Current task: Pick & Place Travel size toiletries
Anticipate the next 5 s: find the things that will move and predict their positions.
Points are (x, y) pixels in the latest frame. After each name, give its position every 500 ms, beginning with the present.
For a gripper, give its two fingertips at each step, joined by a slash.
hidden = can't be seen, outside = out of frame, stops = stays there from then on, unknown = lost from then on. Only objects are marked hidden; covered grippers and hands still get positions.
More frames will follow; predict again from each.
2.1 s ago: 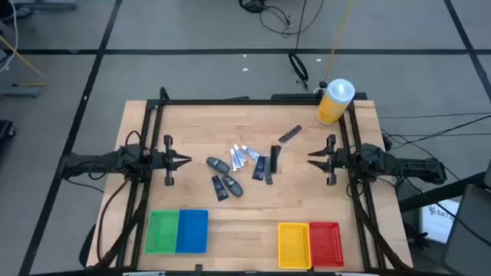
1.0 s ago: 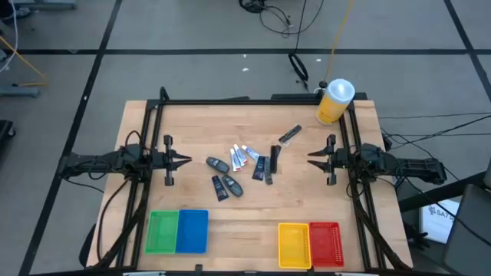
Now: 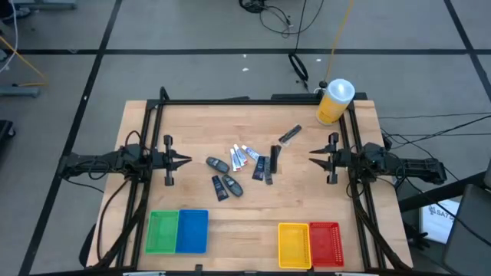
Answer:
dark blue tube: (259, 168) (259, 168) (259, 168) (259, 168) (259, 168) (257, 168) (252, 167) (276, 193) (326, 242) stops
robot's right gripper: (309, 159)/(309, 154) (302, 161)/(302, 158) (280, 170)/(279, 161) (255, 169)/(250, 156) (264, 169)/(257, 158) (259, 172)/(254, 165) (255, 169)/(254, 165) (287, 208)/(290, 206) (329, 248)/(333, 248) (323, 248)/(330, 248) (309, 232)/(318, 233)

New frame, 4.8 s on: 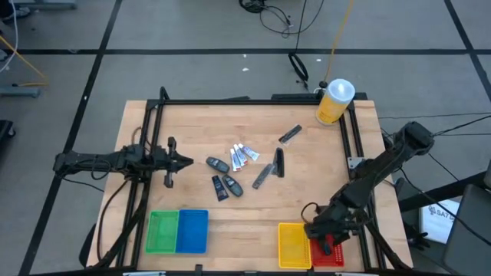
dark gray bottle: (218, 165) (218, 165) (218, 165) hidden hidden hidden (182, 213) hidden hidden hidden (166, 233)
robot's left gripper: (194, 160)/(194, 162) (192, 158)/(192, 160) (220, 155)/(220, 156) (225, 161)/(224, 172) (223, 160)/(221, 172) (217, 158)/(218, 167) (187, 210)/(194, 218) (158, 240)/(169, 241) (157, 230)/(168, 231) (154, 231)/(170, 234) (192, 184)/(202, 194)
robot's right gripper: (322, 248)/(334, 248) (280, 190)/(283, 184) (253, 170)/(253, 160) (249, 177)/(249, 167) (252, 180)/(252, 170) (252, 180)/(252, 170) (252, 180)/(252, 170) (251, 176)/(251, 166) stops

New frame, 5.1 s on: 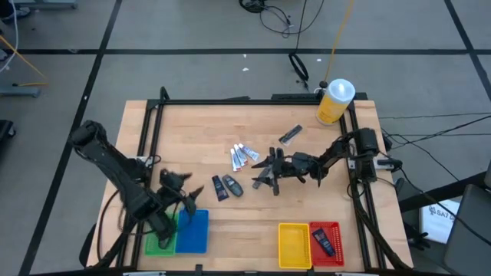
black wrapped comb: (262, 176) (262, 176) (262, 176) (262, 176) (259, 173) (263, 179) (264, 181) (271, 197) (283, 222) (294, 246) (293, 245)
robot's left gripper: (195, 172)/(205, 184) (226, 160)/(233, 174) (254, 155)/(257, 166) (256, 164)/(256, 166) (259, 171)/(259, 171) (260, 177)/(260, 177) (250, 162)/(250, 162) (250, 155)/(250, 156) (256, 160)/(256, 161) (257, 163)/(257, 163) (254, 171)/(254, 172)
robot's right gripper: (252, 177)/(251, 167) (271, 178)/(270, 167) (270, 181)/(266, 170) (265, 177)/(261, 168) (262, 170)/(259, 161) (264, 171)/(263, 167) (265, 174)/(265, 174) (286, 210)/(286, 210) (307, 251)/(307, 251) (293, 253)/(298, 252) (268, 214)/(268, 205)

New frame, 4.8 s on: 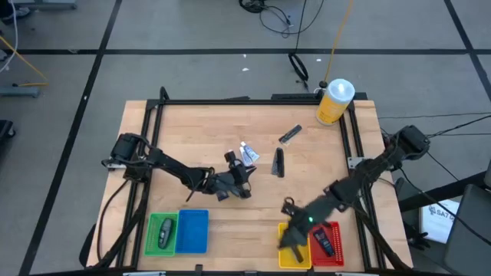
white toothpaste tube: (235, 160) (235, 160) hidden hidden (235, 160) (230, 160) (222, 169) (194, 228) stops
robot's left gripper: (256, 167)/(257, 168) (250, 174)/(250, 175) (240, 147)/(240, 148) (240, 155)/(237, 164) (236, 158)/(233, 168) (230, 161)/(230, 164) (221, 174)/(221, 175) (199, 228)/(200, 228) (190, 239)/(197, 240) (207, 178)/(215, 184) (219, 168)/(217, 181)
robot's right gripper: (278, 246)/(278, 241) (264, 179)/(265, 170) (276, 153)/(279, 146) (274, 159)/(277, 153) (271, 165)/(274, 158) (270, 171)/(272, 164) (270, 171)/(272, 163) (267, 164)/(270, 157) (265, 163)/(267, 156) (264, 167)/(266, 160) (267, 184)/(267, 176)

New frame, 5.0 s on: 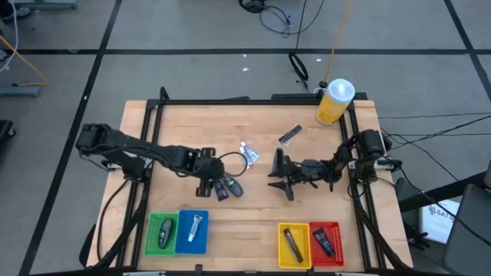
dark blue tube: (220, 189) (220, 189) (223, 198) (226, 205) (228, 202) (230, 196) (238, 193) (243, 192) (246, 191) (255, 193) (272, 197)
robot's left gripper: (219, 168)/(217, 181) (217, 173)/(213, 185) (222, 183)/(218, 195) (229, 196)/(224, 209) (227, 195)/(223, 206) (221, 191)/(220, 197) (226, 192)/(226, 198) (237, 191)/(237, 196) (239, 192)/(239, 198) (242, 187)/(242, 195) (242, 162)/(243, 178)
robot's right gripper: (267, 184)/(267, 176) (268, 189)/(268, 181) (266, 188)/(265, 180) (265, 188)/(264, 180) (265, 188)/(264, 180) (263, 196)/(261, 187) (258, 202)/(254, 192) (251, 194)/(249, 184) (251, 196)/(248, 187) (250, 190)/(250, 189) (276, 196)/(276, 195)

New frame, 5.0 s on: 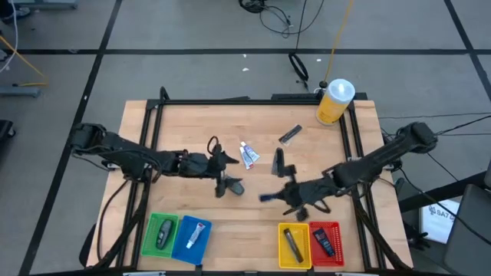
dark blue tube: (272, 197) (304, 226) (327, 249) (317, 245) stops
robot's left gripper: (242, 162)/(243, 178) (250, 162)/(253, 176) (251, 161)/(254, 175) (251, 162)/(254, 175) (252, 158)/(255, 171) (270, 145)/(272, 156) (275, 155)/(276, 165) (275, 157)/(275, 166) (277, 162)/(277, 163) stops
robot's right gripper: (276, 196)/(276, 195) (328, 238)/(329, 238) (331, 248)/(331, 247) (324, 241)/(325, 238) (284, 178)/(284, 171) (286, 161)/(287, 151) (282, 163)/(283, 153) (278, 166)/(276, 156) (280, 169)/(277, 159) (285, 165)/(283, 156) (283, 160)/(282, 155)

